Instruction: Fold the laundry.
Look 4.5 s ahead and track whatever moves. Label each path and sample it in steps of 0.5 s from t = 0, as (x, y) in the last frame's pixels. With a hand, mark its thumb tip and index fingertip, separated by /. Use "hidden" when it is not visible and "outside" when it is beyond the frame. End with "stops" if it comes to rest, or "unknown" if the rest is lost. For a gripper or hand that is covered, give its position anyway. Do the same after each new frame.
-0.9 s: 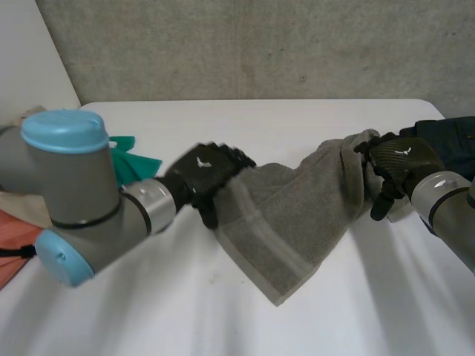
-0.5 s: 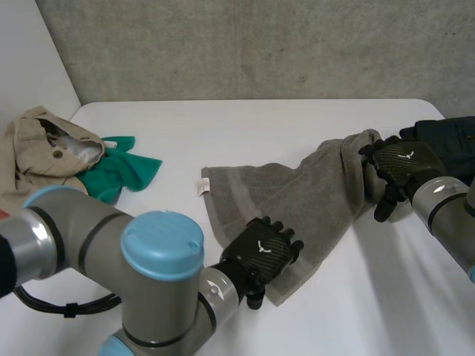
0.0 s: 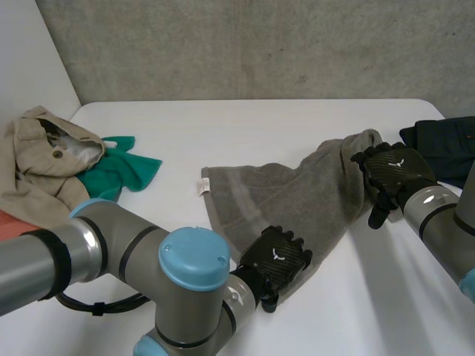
gray towel: (301, 206) (301, 200) (307, 181) (255, 183) (241, 184) (240, 95) (257, 94) (281, 191) stops
left robot hand: (269, 309)/(306, 261) (272, 277)/(298, 239) (250, 185)/(263, 159) (158, 95)/(170, 84) (105, 117)/(107, 100) outside outside (110, 162)/(112, 149) (110, 167)/(112, 153) (110, 171)/(112, 156)
right robot hand: (373, 225)/(352, 159) (373, 228)/(351, 162) (387, 219)/(367, 154) (357, 221)/(352, 161) (385, 162)/(377, 134) outside outside (387, 217)/(373, 169) (390, 244)/(372, 200) (393, 266)/(370, 224)

